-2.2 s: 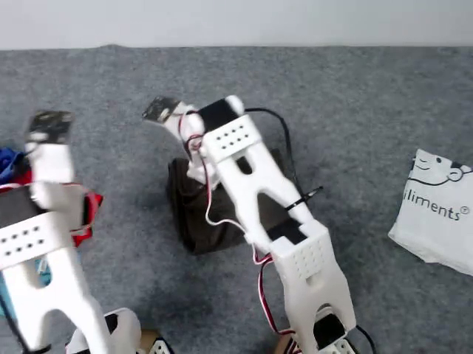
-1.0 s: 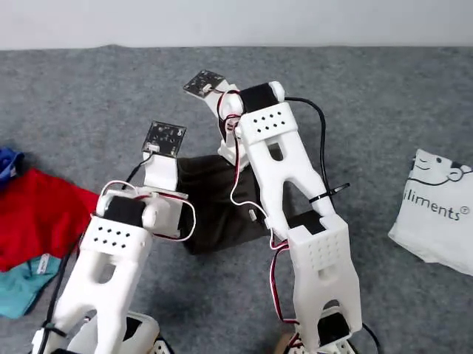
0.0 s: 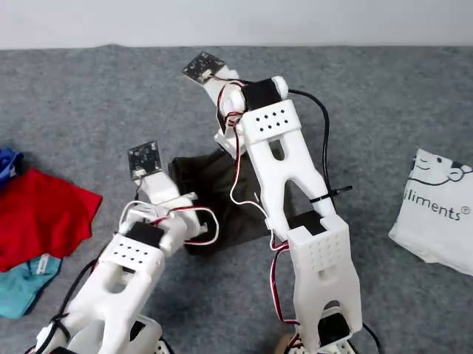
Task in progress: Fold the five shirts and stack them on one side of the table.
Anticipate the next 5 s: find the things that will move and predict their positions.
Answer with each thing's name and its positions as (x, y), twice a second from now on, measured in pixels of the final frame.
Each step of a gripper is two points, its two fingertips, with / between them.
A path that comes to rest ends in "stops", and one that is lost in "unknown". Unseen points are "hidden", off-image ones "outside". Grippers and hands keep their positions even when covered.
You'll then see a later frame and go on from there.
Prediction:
left gripper: (201, 226)/(194, 229) (197, 222)/(191, 224) (180, 201)/(173, 205) (155, 181)/(147, 185) (84, 182)/(76, 187) (28, 198)/(22, 204) (14, 207)/(11, 213) (0, 216)/(0, 223) stops
right gripper: (234, 156)/(240, 151) (234, 156)/(240, 151) (234, 156)/(240, 151) (229, 159)/(235, 155) (211, 171)/(217, 166) (200, 180)/(205, 174) (212, 177)/(218, 171) (224, 174)/(230, 169) (222, 188)/(228, 183) (207, 199)/(213, 194) (191, 241)/(197, 235)

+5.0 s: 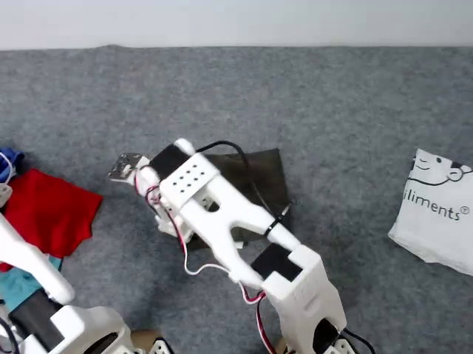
dark green shirt: (227, 198) (227, 198) (227, 198) (227, 198) (228, 197) (241, 193) (271, 184) (282, 179) stops
left gripper: (0, 216)/(0, 223) (0, 216)/(0, 223) (4, 227)/(0, 233) outside outside outside (16, 282)/(11, 288) (16, 282)/(11, 288) (23, 273)/(17, 280) (36, 260)/(29, 269) (36, 260)/(29, 269)
right gripper: (191, 241)/(197, 235) (207, 207)/(213, 201) (235, 191)/(244, 185) (247, 181)/(262, 175) (253, 173)/(271, 169) (268, 168)/(282, 164) (298, 158)/(307, 151) (301, 150)/(312, 140) (293, 135)/(308, 125) (293, 142)/(314, 138) (279, 166)/(308, 170)

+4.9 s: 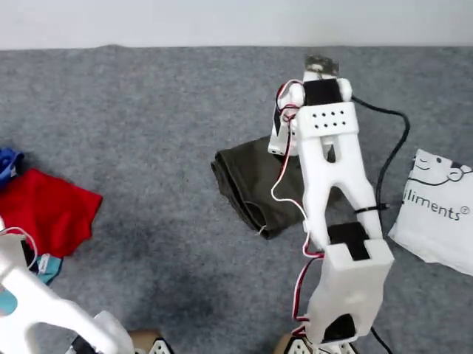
dark green shirt: (282, 178) (279, 177) (276, 175) (284, 176) (308, 178) (343, 183) (396, 186) (432, 186) (434, 169) (448, 185) (452, 196)
right gripper: (280, 167)/(310, 170) (275, 166)/(297, 169) (270, 164)/(283, 169) (280, 163)/(287, 168) (311, 162)/(318, 165) (348, 163)/(355, 165) (404, 172)/(411, 173) (440, 176)/(448, 176) (437, 164)/(444, 164) (460, 178)/(467, 178) (467, 188)/(472, 188)

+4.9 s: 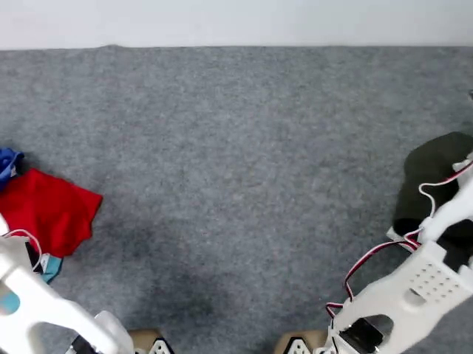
left gripper: (40, 263)/(33, 271) (41, 263)/(33, 271) (41, 263)/(33, 271) (41, 263)/(33, 271) (41, 263)/(33, 271) (41, 263)/(33, 271) (40, 263)/(33, 271) (40, 262)/(32, 271) (35, 254)/(28, 264) (29, 244)/(18, 255) (39, 235)/(17, 240)
right gripper: (467, 188)/(472, 188) outside (443, 199)/(460, 202) outside outside outside outside outside outside (433, 206)/(450, 208) (412, 233)/(429, 239)

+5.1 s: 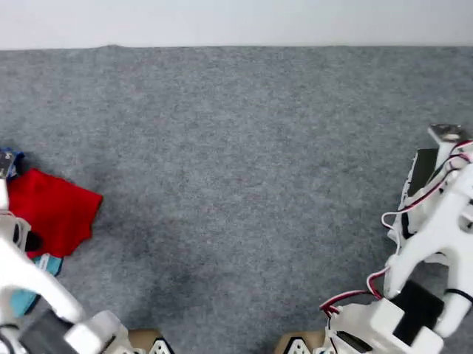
red shirt: (35, 219) (63, 202) (91, 184) (150, 182) (169, 198) (157, 212) stops
left gripper: (42, 233)/(17, 237) (57, 199)/(40, 200) (72, 164)/(63, 164) (116, 162)/(109, 159) (98, 199)/(90, 196) (73, 243)/(56, 228) (109, 266)/(87, 242) (126, 268)/(106, 245) (125, 260)/(107, 245) (123, 251)/(114, 243) (90, 238)/(85, 234)
right gripper: (408, 239)/(425, 245) (403, 241)/(420, 247) (398, 243)/(416, 249) (394, 243)/(412, 250) (393, 245)/(411, 252) (384, 251)/(403, 256) (367, 247)/(386, 249) (367, 247)/(386, 249) (367, 247)/(386, 249) (367, 247)/(386, 249) (364, 244)/(384, 245)

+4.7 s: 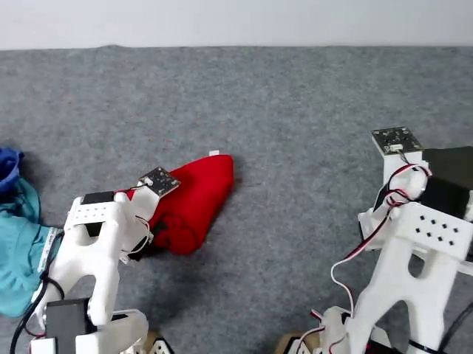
red shirt: (157, 212) (152, 209) (123, 224) (122, 227) (122, 228) (122, 228) (125, 230) (139, 238) (148, 246) (154, 252) (154, 253)
left gripper: (122, 248)/(117, 243) (68, 232)/(64, 229) (38, 263)/(33, 265) (45, 277)/(39, 278) (47, 280)/(41, 281) (47, 280)/(41, 281) (45, 278)/(39, 279) (35, 265)/(29, 264) (35, 260)/(29, 259) (41, 262)/(35, 260) (41, 263)/(35, 260)
right gripper: (367, 247)/(386, 249) (363, 243)/(382, 242) (307, 233)/(324, 221) (237, 191)/(255, 178) (212, 181)/(225, 170) (198, 179)/(205, 171) (196, 186)/(198, 179) (240, 225)/(242, 219) (248, 239)/(255, 230) (234, 235)/(248, 222) (208, 230)/(226, 221)

